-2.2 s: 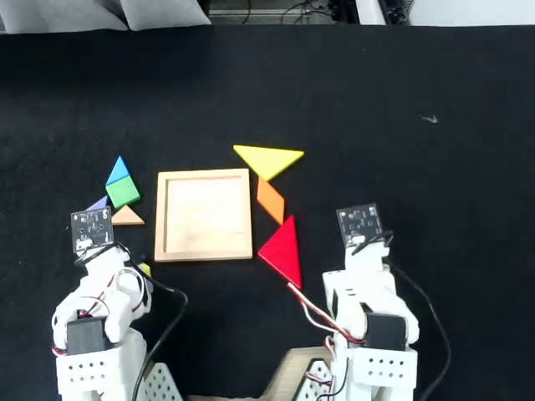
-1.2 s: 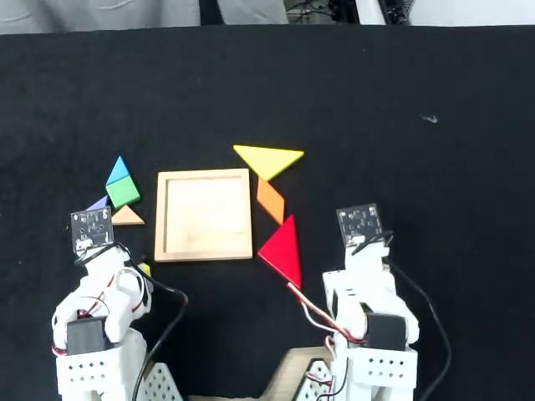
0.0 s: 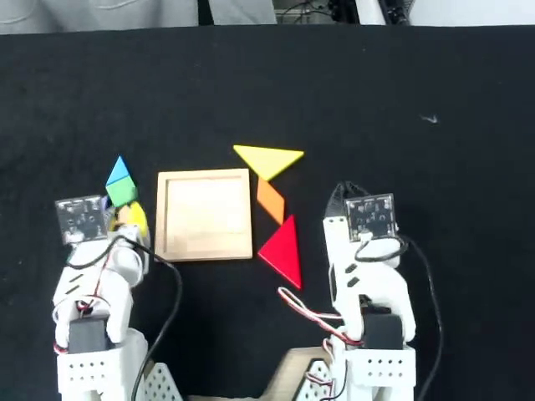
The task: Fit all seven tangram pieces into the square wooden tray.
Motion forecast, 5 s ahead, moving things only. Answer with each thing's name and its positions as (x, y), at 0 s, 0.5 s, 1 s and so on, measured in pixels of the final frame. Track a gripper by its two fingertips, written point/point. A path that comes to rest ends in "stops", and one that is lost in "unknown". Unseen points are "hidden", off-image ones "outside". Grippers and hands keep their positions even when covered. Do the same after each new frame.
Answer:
large red triangle: (284, 252) (284, 252) (284, 252) (284, 252) (284, 252) (284, 252) (284, 252) (284, 252) (288, 256) (298, 256) (293, 237)
left gripper: (109, 198)/(135, 190) (108, 196)/(124, 191) (110, 197)/(117, 196) (94, 206)/(102, 203) (82, 211)/(91, 207) stops
right gripper: (340, 184)/(348, 182) (327, 196)/(338, 191) (299, 211)/(317, 201) (287, 222)/(309, 211) (269, 244)/(293, 232) (268, 247)/(295, 235) (268, 249)/(296, 236) (267, 243)/(298, 232) (273, 247)/(301, 237) (286, 248)/(307, 239) (284, 235)/(302, 223)

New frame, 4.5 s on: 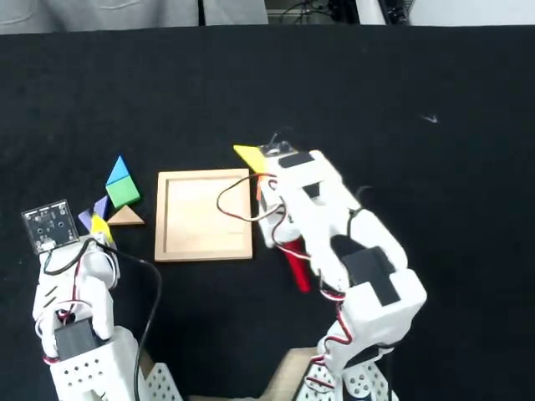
large red triangle: (298, 256) (293, 237) (288, 218) (274, 204) (225, 212) (203, 216) (202, 222) (202, 229) (201, 235) (203, 237) (204, 238)
left gripper: (82, 210)/(91, 206) (81, 209)/(91, 206) (81, 209)/(90, 206) (76, 211)/(86, 207) (54, 224)/(69, 216) (50, 226)/(66, 217) (48, 222)/(64, 212) stops
right gripper: (286, 248)/(307, 239) (284, 235)/(302, 223) (283, 221)/(297, 206) (273, 212)/(281, 194) (227, 220)/(224, 200) (207, 225)/(203, 205) (206, 230)/(203, 210) (206, 237)/(202, 216) (205, 243)/(202, 221) stops

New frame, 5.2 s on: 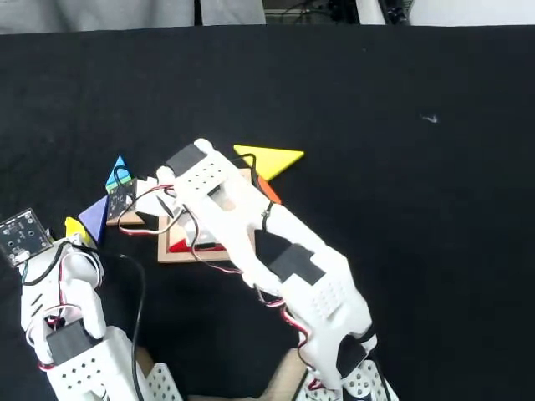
large yellow triangle: (268, 160) (268, 160) (268, 160) (268, 160) (268, 160) (268, 160) (269, 162) (271, 165) (284, 169) (317, 174) (331, 173)
left gripper: (48, 220)/(64, 211) (50, 219)/(67, 209) (53, 219)/(71, 207) stops
right gripper: (206, 246)/(203, 222) (207, 231)/(207, 208) (208, 217)/(211, 193) (218, 204)/(223, 179) (239, 191)/(249, 166) (261, 178)/(274, 153) (270, 175)/(284, 150) (269, 179)/(283, 154) (281, 183)/(296, 158) (314, 186)/(329, 161) (328, 187)/(344, 161)

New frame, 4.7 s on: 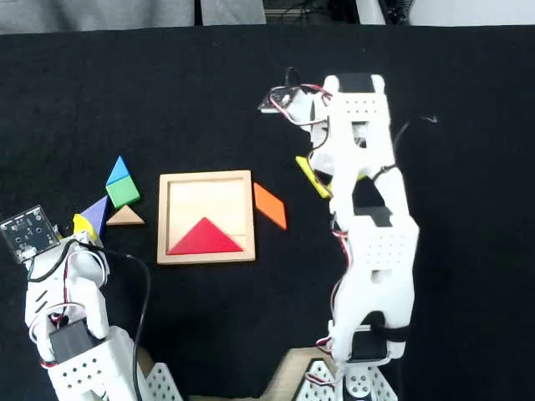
large yellow triangle: (329, 175) (331, 172) (334, 168) (334, 166) (334, 166) (334, 166) (334, 166) (337, 166) (345, 167) (348, 175) (336, 194)
right gripper: (327, 187)/(343, 163) (329, 186)/(345, 160) (330, 186)/(347, 157) (335, 187)/(352, 158) (342, 191)/(358, 161) (339, 196)/(354, 167) (333, 199)/(349, 171) (334, 191)/(349, 164) (340, 180)/(354, 155) (345, 176)/(357, 154) (340, 180)/(353, 157)

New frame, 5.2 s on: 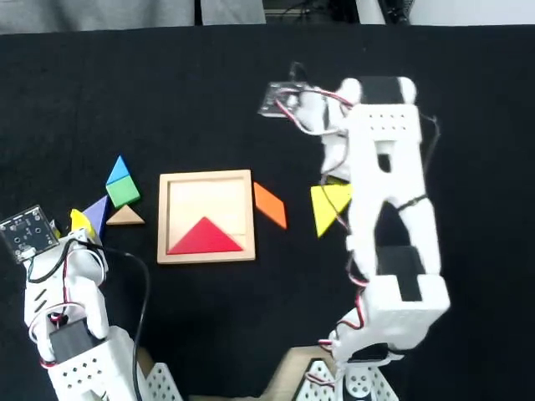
large yellow triangle: (331, 202) (332, 202) (331, 200) (320, 206) (311, 226) (311, 224) (311, 222) (312, 219) (283, 207) (239, 200) (199, 200)
right gripper: (338, 182)/(351, 159) (344, 220)/(356, 193) (341, 215)/(351, 190) (343, 215)/(347, 190) (338, 232)/(335, 205) (318, 239)/(322, 209) (314, 237)/(320, 211) (315, 233)/(322, 209) (283, 219)/(295, 199) (235, 208)/(252, 195) (190, 204)/(211, 200)

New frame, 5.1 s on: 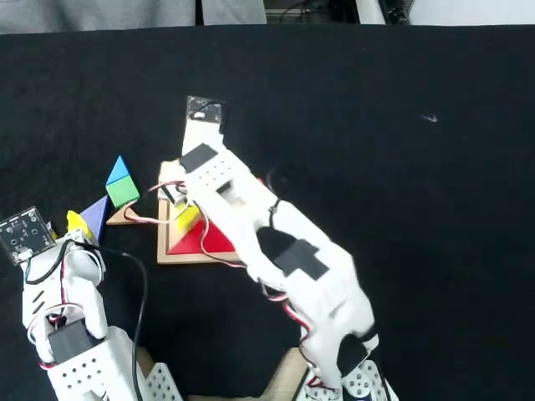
large yellow triangle: (191, 200) (181, 203) (181, 208) (186, 206) (181, 215) stops
right gripper: (181, 203)/(202, 200) (171, 206)/(193, 203) (173, 204)/(198, 203) (192, 189)/(220, 189) (181, 184)/(209, 183) (200, 150)/(228, 147) (251, 156)/(279, 149) (262, 175)/(288, 165) (261, 195)/(285, 181) (261, 215)/(283, 197) (261, 213)/(282, 196)

